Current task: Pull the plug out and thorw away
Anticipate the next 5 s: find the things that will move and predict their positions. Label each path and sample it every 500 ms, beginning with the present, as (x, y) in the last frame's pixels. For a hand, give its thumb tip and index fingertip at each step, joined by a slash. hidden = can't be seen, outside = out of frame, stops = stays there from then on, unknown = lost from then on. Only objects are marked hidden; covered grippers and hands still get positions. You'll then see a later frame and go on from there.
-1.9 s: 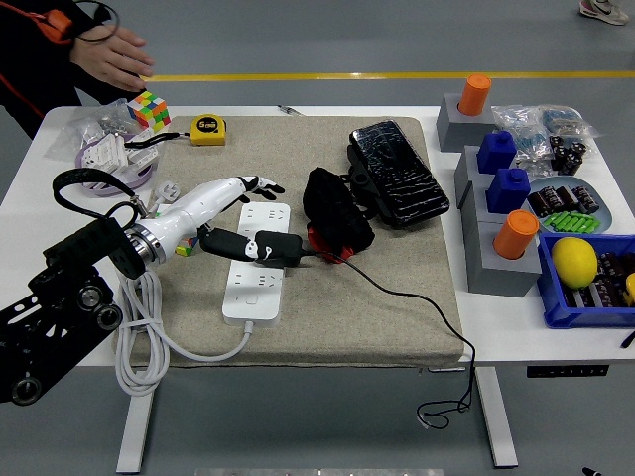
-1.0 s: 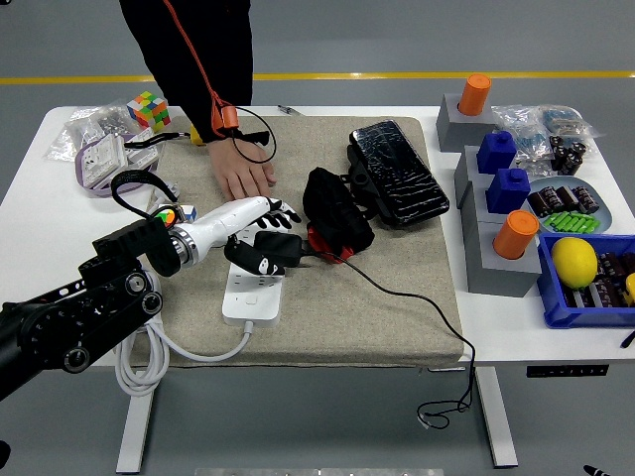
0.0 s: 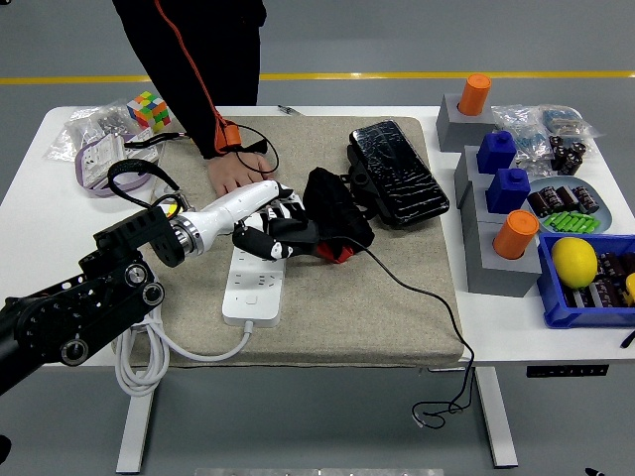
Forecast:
black power adapter plug: (294, 237) (347, 252) (349, 279) (345, 296) (351, 295) stops
left robot hand: (300, 251)/(304, 211) (354, 271)/(357, 223) (355, 296)/(361, 258) (352, 311)/(365, 277) (366, 299)/(370, 229) (314, 263)/(314, 203) (256, 303)/(265, 267) (241, 322)/(253, 297) (242, 327)/(256, 296) stops

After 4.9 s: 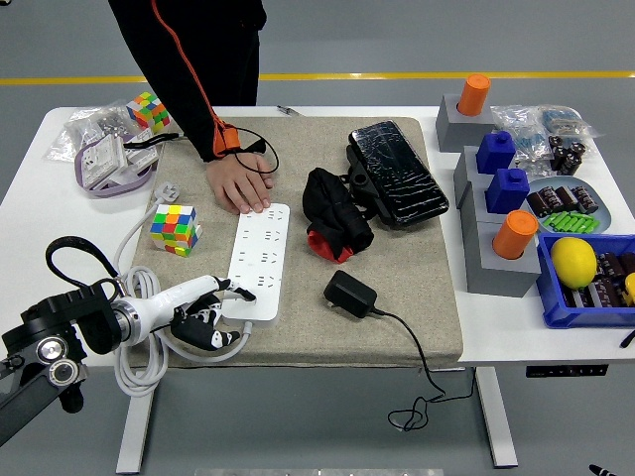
left robot hand: (240, 334)/(256, 298) (247, 311)/(262, 272) (245, 248)/(248, 203) (227, 218)/(211, 168) (203, 199)/(184, 152) (202, 203)/(183, 158) (192, 199)/(171, 156) (189, 197)/(168, 154) (190, 197)/(168, 154) stops
right robot hand: outside outside (587, 474)/(587, 464) (588, 474)/(588, 461) (593, 474)/(586, 448) (590, 474)/(585, 456) (592, 474)/(586, 452) (592, 474)/(585, 450) (592, 474)/(586, 452) stops
human hand: (272, 185)/(269, 205) (272, 185)/(270, 205) (242, 123)/(236, 148) (39, 8)/(27, 21) outside outside outside outside outside outside outside

